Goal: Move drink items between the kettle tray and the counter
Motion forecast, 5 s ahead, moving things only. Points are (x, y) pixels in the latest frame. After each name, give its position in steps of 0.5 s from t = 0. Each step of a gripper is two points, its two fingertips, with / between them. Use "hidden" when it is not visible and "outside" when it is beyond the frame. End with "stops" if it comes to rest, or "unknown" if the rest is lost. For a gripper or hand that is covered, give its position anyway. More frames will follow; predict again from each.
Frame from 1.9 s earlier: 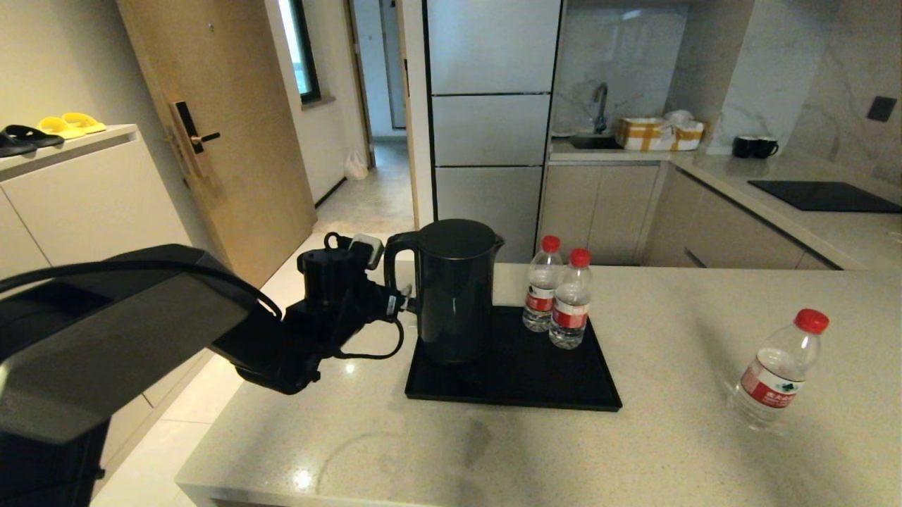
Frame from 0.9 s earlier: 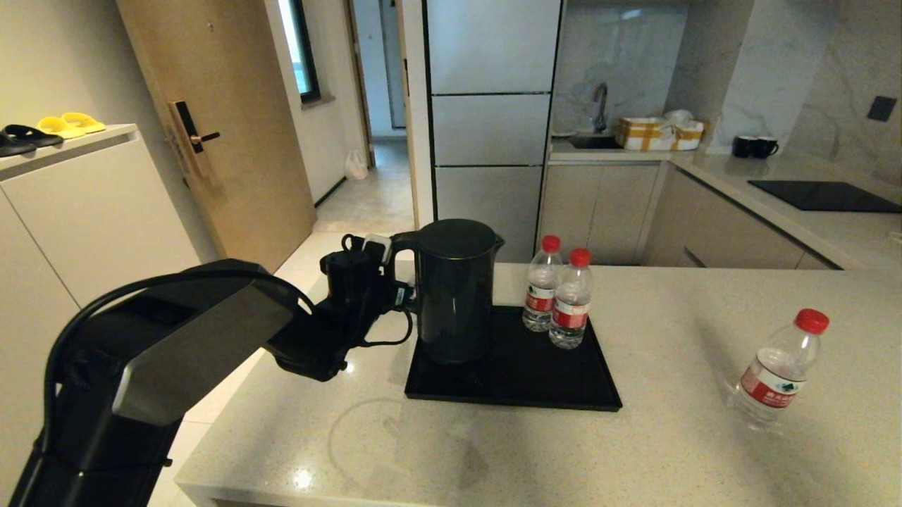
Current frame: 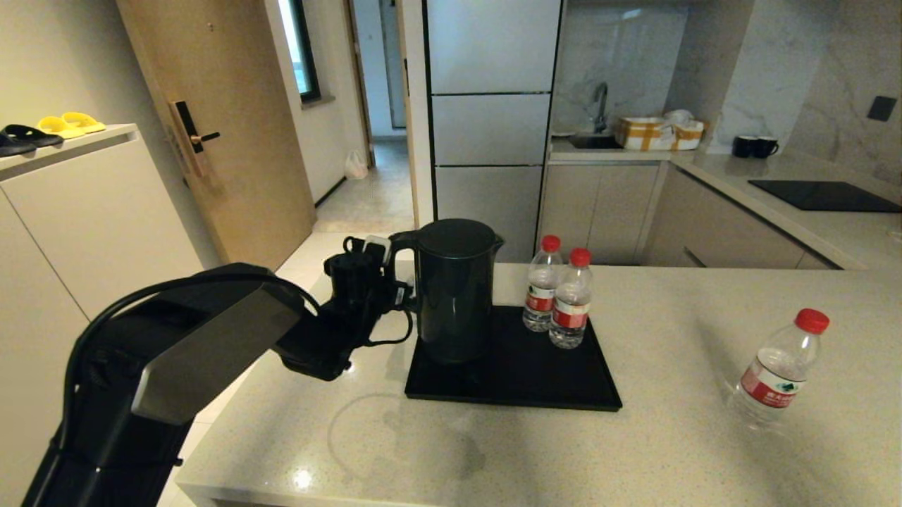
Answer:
black electric kettle: (450, 289) (450, 289) (450, 289) (448, 288) (444, 287) (444, 287) (444, 285) (434, 278) (422, 270) (407, 265) (388, 263)
robot's left gripper: (371, 271)/(420, 283) (369, 267)/(418, 278) (367, 261)/(417, 272) (370, 263)/(413, 273) (386, 266)/(399, 269) (386, 264)/(399, 267) (387, 252)/(399, 254) (386, 248)/(399, 249) (377, 239)/(389, 240) (354, 235)/(366, 236) (336, 238)/(348, 238)

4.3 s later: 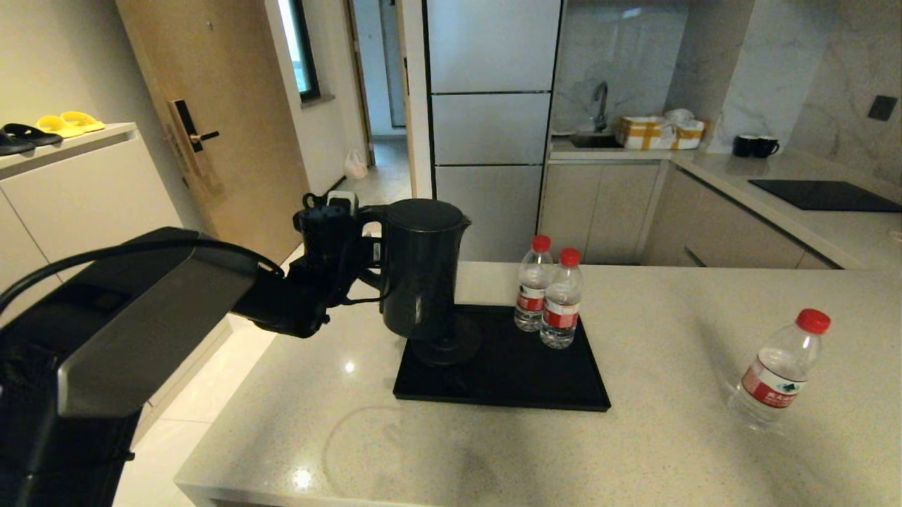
black electric kettle: (416, 266) (397, 264) (377, 263) (371, 269) (366, 272) stops
robot's left gripper: (364, 236)/(376, 237) (343, 236)/(355, 236) (327, 237)/(339, 237) (323, 244)/(335, 244) (314, 264)/(325, 264) (312, 273)/(328, 273) (300, 274)/(338, 274) (291, 280)/(338, 279) (277, 283)/(333, 283) (288, 263)/(328, 266) (162, 220)/(167, 220)

